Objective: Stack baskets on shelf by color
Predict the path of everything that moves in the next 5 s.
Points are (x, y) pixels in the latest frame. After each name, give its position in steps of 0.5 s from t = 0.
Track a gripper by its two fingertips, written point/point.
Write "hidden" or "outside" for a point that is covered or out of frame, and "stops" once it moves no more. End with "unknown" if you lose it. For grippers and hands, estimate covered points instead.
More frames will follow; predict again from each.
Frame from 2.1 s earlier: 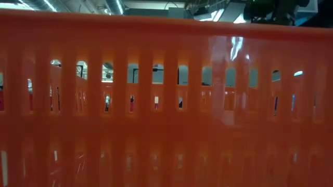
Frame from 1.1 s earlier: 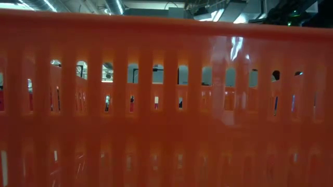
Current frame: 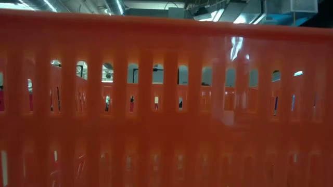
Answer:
red slotted basket: (25, 105) (25, 105) (25, 105) (25, 105) (25, 105) (54, 83) (90, 55) (126, 27) (151, 14) (160, 10) (160, 10)
left gripper: outside (32, 26)/(46, 26) (18, 58)/(42, 58) (16, 86)/(37, 84) (26, 97)/(43, 96) (52, 77)/(64, 76) (81, 51)/(89, 50) (110, 24)/(115, 23) (130, 17)/(134, 14) (139, 17)/(143, 14) (139, 17)/(144, 14)
right gripper: outside outside outside outside outside outside outside (232, 0)/(247, 6) outside (185, 8)/(191, 3) (178, 7)/(189, 12)

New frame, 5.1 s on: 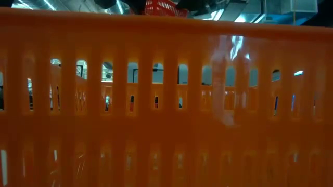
red slotted basket: (160, 9) (158, 9) (159, 9) (159, 9) (159, 10) (159, 10) (159, 10) (159, 9) (159, 8) (163, 7) (185, 9)
left gripper: (139, 17)/(144, 14) (140, 16)/(144, 12) (144, 15)/(147, 11) (145, 16)/(148, 12) (145, 17)/(149, 13) (146, 17)/(149, 14) (146, 17)/(150, 14) (147, 17)/(151, 14) (151, 17)/(155, 12) (159, 15)/(165, 9) (172, 9)/(176, 4)
right gripper: (176, 7)/(188, 14) (175, 13)/(181, 16) (176, 13)/(180, 15) (176, 14)/(179, 16) (175, 14)/(178, 16) (175, 14)/(178, 16) (175, 14)/(178, 16) (175, 13)/(178, 15) (175, 12)/(178, 15) (179, 11)/(182, 14) (201, 8)/(205, 10)

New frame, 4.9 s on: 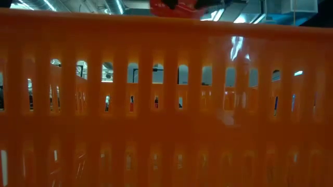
red slotted basket: (178, 6) (214, 21) (220, 53) (224, 84) hidden hidden hidden hidden hidden hidden hidden
right gripper: (195, 7)/(198, 9) (229, 11)/(234, 13) (234, 45)/(239, 46) (239, 79)/(244, 81) (238, 97)/(248, 98) (235, 94)/(249, 95) (227, 94)/(241, 95) (214, 100)/(227, 100) (204, 104)/(216, 104) (202, 102)/(214, 102) (191, 99)/(203, 100)

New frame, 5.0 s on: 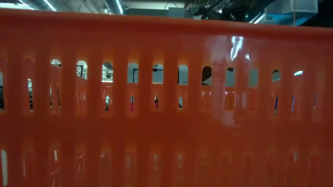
red slotted basket: (144, 111) (144, 111) (144, 111) (144, 111) (144, 111) (144, 111) (144, 111) (144, 111) (144, 111) (144, 111) (154, 94)
left gripper: outside outside outside outside (122, 31)/(133, 29) (127, 79)/(138, 76) (129, 94)/(141, 92) (130, 102)/(142, 100) (131, 108)/(143, 106) (133, 108)/(141, 106) (146, 92)/(150, 90)
right gripper: (191, 99)/(203, 100) (182, 105)/(198, 105) (191, 84)/(206, 83) (200, 13)/(238, 9) outside outside outside outside outside outside outside

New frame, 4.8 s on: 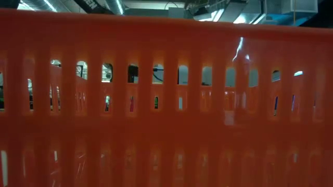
red slotted basket: (144, 111) (169, 69) (195, 26) hidden hidden hidden hidden (219, 23) (220, 23) (221, 21) (221, 21)
left gripper: (134, 108)/(139, 106) (163, 68)/(167, 65) (192, 28)/(194, 24) (205, 16)/(207, 13) (208, 25)/(212, 22) (209, 28)/(213, 25) (210, 28)/(214, 25) stops
right gripper: outside outside outside outside (229, 0)/(246, 7) (229, 8)/(242, 13) (230, 18)/(238, 20) (228, 20)/(235, 23) (228, 23)/(234, 24) stops

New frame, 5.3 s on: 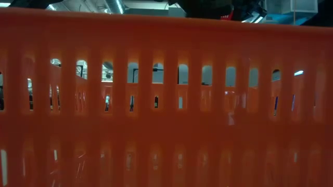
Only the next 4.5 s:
left gripper: (213, 28)/(217, 25) (213, 28)/(217, 25) (213, 28)/(217, 25) (213, 28)/(217, 25) (214, 28)/(218, 25) (215, 28)/(219, 25) (215, 28)/(220, 25) (215, 27)/(221, 24) (212, 27)/(223, 24) (200, 27)/(226, 22)

